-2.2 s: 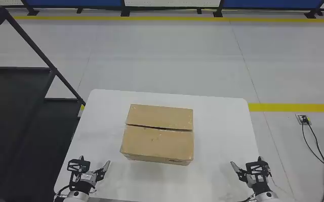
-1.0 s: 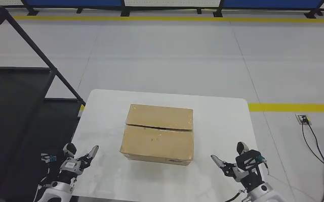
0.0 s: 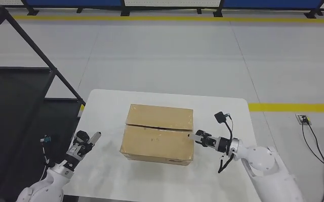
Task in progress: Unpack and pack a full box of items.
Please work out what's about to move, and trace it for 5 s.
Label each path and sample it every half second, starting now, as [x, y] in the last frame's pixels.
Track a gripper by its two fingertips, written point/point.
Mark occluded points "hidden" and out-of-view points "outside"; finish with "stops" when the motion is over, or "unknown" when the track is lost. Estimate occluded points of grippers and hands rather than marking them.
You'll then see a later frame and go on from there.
brown cardboard box: [158, 134] [158, 134] [158, 139] [158, 141] [158, 142] [158, 141] [159, 139] [159, 137] stops
robot's left gripper: [84, 133]/[100, 133] [84, 133]/[101, 133] [103, 140]/[122, 154] [109, 144]/[129, 160] [109, 144]/[129, 159] [110, 146]/[131, 161] [108, 148]/[129, 162] [106, 148]/[127, 161] [106, 151]/[127, 164] [106, 151]/[127, 165] [87, 141]/[108, 148]
robot's right gripper: [189, 136]/[196, 135] [194, 152]/[192, 143] [197, 182]/[192, 164] [197, 162]/[193, 158] [189, 125]/[187, 137] [182, 113]/[183, 128] [172, 84]/[180, 99] [171, 84]/[178, 99] [172, 72]/[181, 91] [169, 81]/[180, 100] [154, 93]/[163, 107]

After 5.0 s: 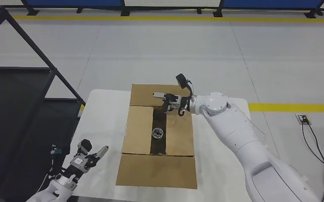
robot's left gripper: [87, 141]/[108, 148] [89, 141]/[111, 148] [94, 143]/[116, 154] [110, 144]/[133, 161] [107, 138]/[133, 148] [86, 142]/[110, 145] [83, 153]/[106, 152] [95, 148]/[119, 157] [103, 144]/[130, 157] [107, 143]/[135, 156] [89, 137]/[117, 140]
robot's right gripper: [154, 93]/[163, 107] [148, 107]/[160, 117] [141, 115]/[152, 126] [137, 109]/[144, 120] [126, 117]/[132, 123] [136, 111]/[140, 116] [152, 107]/[152, 113] [155, 110]/[156, 115] [143, 116]/[151, 123] [130, 112]/[137, 119] [120, 122]/[130, 124]

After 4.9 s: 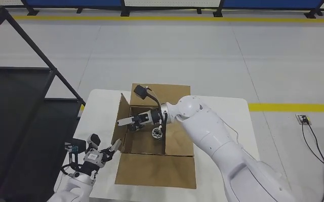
robot's left gripper: [94, 135]/[122, 140] [82, 147]/[107, 145] [85, 147]/[110, 144] [75, 146]/[102, 144] [88, 144]/[116, 157] [120, 137]/[144, 155] [138, 133]/[156, 139] [151, 131]/[171, 134] [161, 135]/[177, 132] [173, 128]/[188, 125] [181, 120]/[199, 123]
robot's right gripper: [119, 122]/[129, 125] [137, 108]/[143, 112] [154, 106]/[155, 110] [159, 108]/[159, 112] [172, 109]/[171, 108] [181, 106]/[180, 106] [192, 115]/[192, 105] [214, 121]/[212, 110] [217, 121]/[213, 109] [232, 118]/[224, 108] [248, 110]/[236, 100]

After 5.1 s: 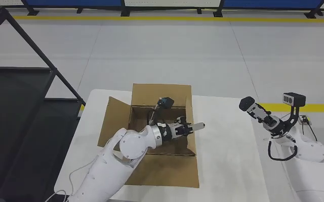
robot's left gripper: [186, 121]/[205, 125] [200, 127]/[223, 130] [202, 127]/[226, 129] [190, 108]/[207, 109] [129, 110]/[136, 112] [89, 123]/[87, 123] [86, 123]/[83, 120] [71, 132]/[57, 126] [71, 132]/[57, 126] [68, 132]/[53, 126] [68, 132]/[53, 126]
robot's right gripper: [256, 109]/[242, 99] [286, 115]/[270, 101] [280, 112]/[264, 100] [264, 113]/[252, 101] [218, 121]/[217, 110] [187, 138]/[190, 117] [167, 144]/[179, 121] [150, 142]/[163, 119] [149, 143]/[162, 120] [150, 144]/[162, 121] [155, 137]/[160, 129]

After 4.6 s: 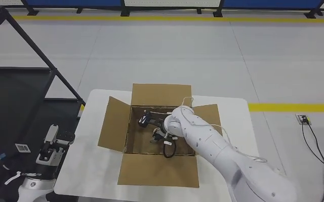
large perforated metal cylinder: [159, 133] [159, 134] [156, 133] [151, 131] [144, 126] [146, 127] [158, 117] [211, 115] [240, 124] [238, 132] [239, 133]
robot's right gripper: [150, 143]/[161, 122] [154, 139]/[160, 128] [154, 142]/[160, 129] [149, 138]/[153, 128] [141, 130]/[146, 121] [143, 131]/[149, 121] [144, 128]/[151, 118] [222, 106]/[235, 103] [232, 130]/[243, 129] [229, 131]/[249, 130] [231, 114]/[265, 111]

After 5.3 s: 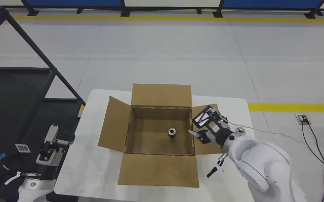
small metal cylinder: [172, 133] hidden [172, 133] [178, 128] [184, 123] [238, 134] [237, 149] stops
robot's right gripper: [187, 133]/[214, 109] [160, 139]/[176, 116] [163, 140]/[180, 123] [167, 134]/[173, 128] [166, 121]/[170, 116] [236, 130]/[242, 128] [235, 147]/[240, 146] [234, 148]/[247, 148] [230, 134]/[250, 132] [211, 130]/[222, 120] [204, 138]/[213, 125]

